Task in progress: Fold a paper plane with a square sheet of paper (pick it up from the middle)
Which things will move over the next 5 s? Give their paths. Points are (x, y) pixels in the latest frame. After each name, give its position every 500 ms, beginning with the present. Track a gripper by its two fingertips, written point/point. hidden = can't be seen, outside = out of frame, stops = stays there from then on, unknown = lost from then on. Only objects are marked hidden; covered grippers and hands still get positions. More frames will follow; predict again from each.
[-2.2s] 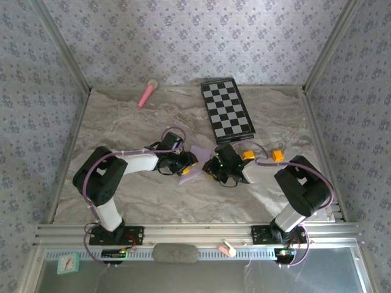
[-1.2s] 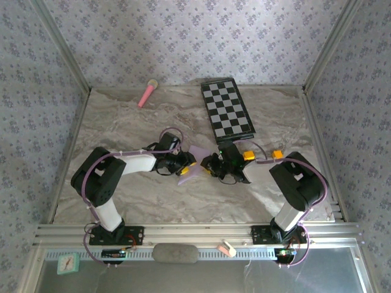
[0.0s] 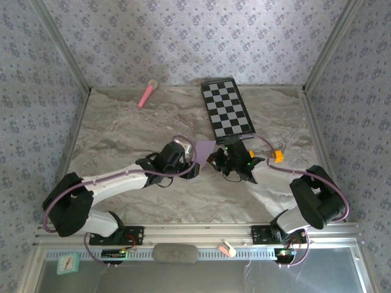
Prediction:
purple paper: (200, 157) (202, 157) (203, 156) (205, 157) (210, 162) (209, 161) (209, 161) (210, 161) stops
robot's left gripper: (186, 165)/(198, 167) (195, 168)/(204, 176) (196, 167)/(202, 174) (198, 169)/(200, 172) (200, 170)/(200, 171) (200, 174)/(200, 174) (203, 172)/(203, 172) stops
robot's right gripper: (208, 160)/(208, 160) (209, 160)/(209, 160) (209, 160)/(209, 160) (210, 159)/(210, 159) (209, 155)/(216, 165) (220, 151)/(230, 162) (219, 154)/(231, 161) (216, 159)/(228, 164) (212, 162)/(223, 166) (209, 160)/(220, 163) (209, 160)/(221, 163)

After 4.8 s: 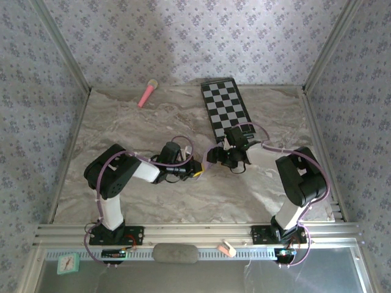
robot's left gripper: (204, 170)/(204, 170) (204, 170)/(204, 170) (201, 171)/(203, 169) (196, 175)/(203, 173) stops

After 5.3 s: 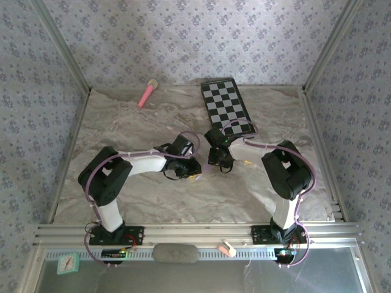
robot's right gripper: (215, 164)/(223, 166) (215, 164)/(223, 166) (215, 164)/(223, 166) (215, 164)/(223, 166) (212, 161)/(223, 163) (217, 150)/(225, 152) (210, 160)/(211, 160) (206, 166)/(206, 166) stops

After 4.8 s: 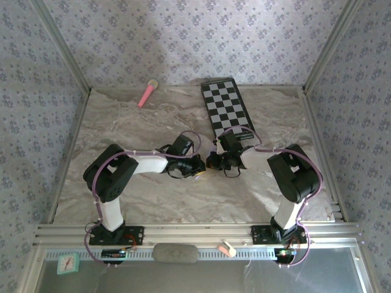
purple paper: (210, 160) (210, 160) (206, 160) (200, 165) (197, 169) stops
robot's left gripper: (205, 171)/(205, 171) (203, 173)/(204, 173) (194, 179)/(195, 178) (187, 178)/(189, 178) (192, 178)/(192, 178) (190, 180)/(190, 180) (190, 180)/(190, 180) (190, 180)/(190, 180) (196, 170)/(196, 170) stops
robot's right gripper: (208, 165)/(208, 165) (207, 165)/(207, 165) (205, 165)/(205, 165) (197, 172)/(197, 172) (194, 174)/(194, 174) (197, 167)/(198, 167) (199, 164)/(201, 164) (199, 164)/(201, 165) (200, 164)/(201, 164) (200, 164)/(201, 164) (209, 155)/(210, 155)

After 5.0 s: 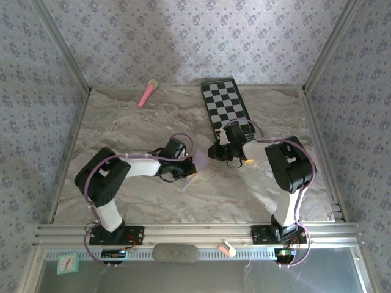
robot's left gripper: (195, 173)/(195, 173) (194, 173)/(195, 173) (194, 173)/(195, 173) (194, 173)/(194, 173) (194, 173)/(194, 173) (194, 174)/(194, 174) (197, 172)/(199, 172) (197, 172)/(198, 172) (187, 185)/(187, 185) (162, 163)/(171, 160) (136, 154)/(156, 149)
robot's right gripper: (209, 154)/(210, 155) (214, 143)/(217, 144) (203, 162)/(203, 163) (210, 159)/(210, 159) (208, 153)/(208, 153) (201, 164)/(201, 164) (200, 164)/(200, 164) (201, 164)/(201, 164) (201, 164)/(201, 164) (197, 157)/(203, 157) (194, 159)/(211, 160)

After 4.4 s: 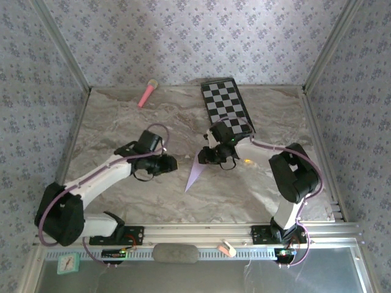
purple paper: (197, 168) (197, 169) (196, 170) (196, 170) (196, 171) (196, 169) (179, 159) (177, 161) (180, 167) stops
robot's left gripper: (169, 170)/(176, 168) (139, 154)/(157, 149) (133, 155)/(153, 150) (131, 157)/(151, 151) (131, 157)/(151, 151) (129, 157)/(149, 150) (131, 160)/(148, 150) (152, 169)/(163, 160) (161, 171)/(170, 165) (169, 167)/(173, 164) (173, 165)/(173, 165)
robot's right gripper: (200, 161)/(204, 161) (195, 157)/(211, 158) (190, 165)/(205, 168) (194, 166)/(208, 170) (199, 168)/(208, 171) (204, 166)/(204, 166) (183, 153)/(183, 153) (184, 164)/(184, 164) (184, 165)/(187, 166) stops

